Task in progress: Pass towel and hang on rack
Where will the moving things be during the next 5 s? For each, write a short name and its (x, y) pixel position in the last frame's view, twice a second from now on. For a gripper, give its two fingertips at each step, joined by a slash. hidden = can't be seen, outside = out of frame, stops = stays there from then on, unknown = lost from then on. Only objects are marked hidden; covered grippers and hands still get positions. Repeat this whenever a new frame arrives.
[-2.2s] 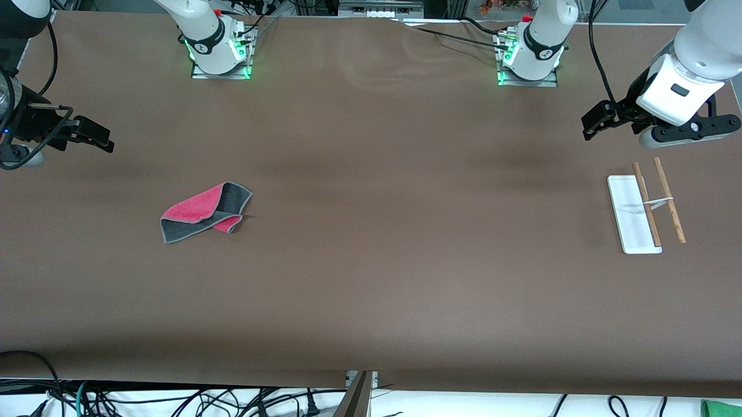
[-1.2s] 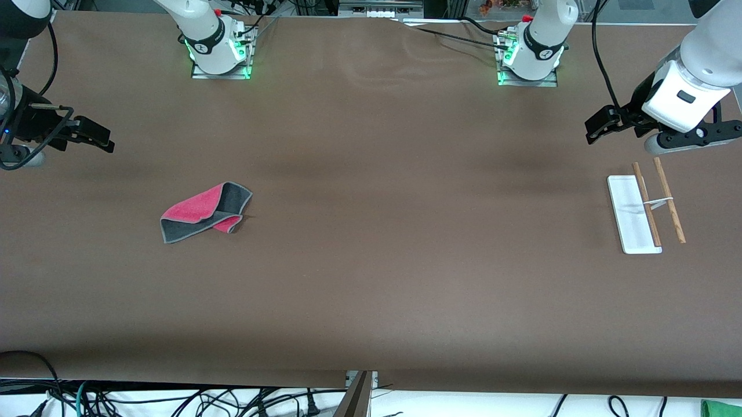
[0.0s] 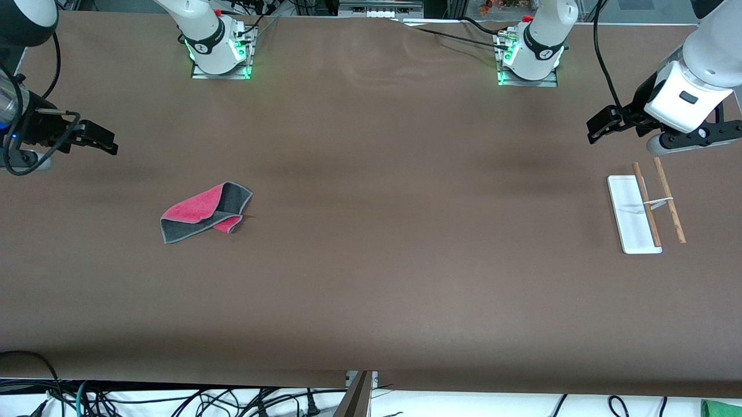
pink and grey towel: (208, 212) (208, 212) (208, 212) (208, 212) (208, 212) (208, 212) (208, 212) (208, 212) (209, 212) (213, 215) (257, 217)
robot's right gripper: (70, 149)/(114, 151) (93, 163)/(135, 168) (133, 183)/(162, 208) (168, 199)/(188, 227) (183, 212)/(202, 238) (191, 209)/(208, 234) (193, 208)/(206, 226) (197, 210)/(205, 220) (200, 216)/(201, 216) (201, 205)/(201, 205) (236, 190)/(237, 191)

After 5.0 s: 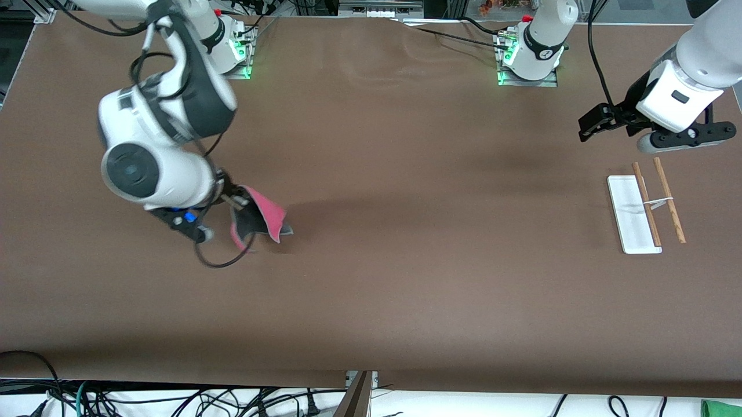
pink and grey towel: (257, 217) (308, 196) (367, 179) (397, 168) (402, 163) (400, 161) (401, 159) (405, 164) (408, 180) (466, 208) (555, 211)
robot's left gripper: (582, 136)/(625, 131) (561, 135)/(603, 145) (512, 129)/(543, 148) (466, 137)/(485, 162) (415, 140)/(430, 170) (406, 150)/(414, 175) (409, 163)/(411, 168) (414, 169)/(415, 169) (418, 172)/(419, 172) (480, 179)/(480, 179) (591, 189)/(591, 189)
robot's right gripper: (236, 190)/(237, 191) (296, 164)/(296, 164) (363, 138)/(363, 138) (401, 126)/(402, 126) (408, 120)/(408, 121) (408, 120)/(409, 120) (409, 120)/(409, 120) (408, 120)/(409, 120) (384, 125)/(413, 129) (306, 148)/(346, 156) (185, 181)/(223, 187)

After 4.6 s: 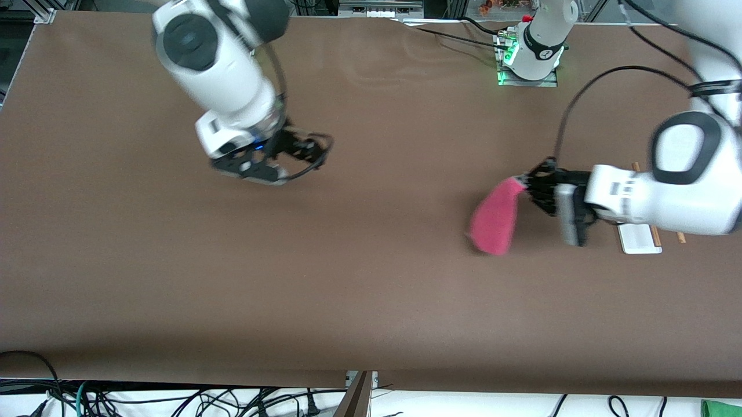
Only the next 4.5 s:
pink and grey towel: (495, 218) (580, 209) (630, 206) (659, 203) (658, 205) (653, 206) stops
robot's left gripper: (513, 181)/(514, 182) (616, 190)/(616, 190) (688, 183)/(688, 184) (715, 192)/(715, 193) (701, 211)/(701, 211) (700, 215)/(706, 225) (741, 199)/outside (694, 200)/(720, 237) (633, 187)/(667, 214) (579, 168)/(625, 178)
robot's right gripper: (277, 157)/(315, 166) (153, 185)/(192, 188) (94, 160)/(136, 164) (69, 133)/(112, 140) (69, 128)/(113, 132) (71, 132)/(115, 136) stops

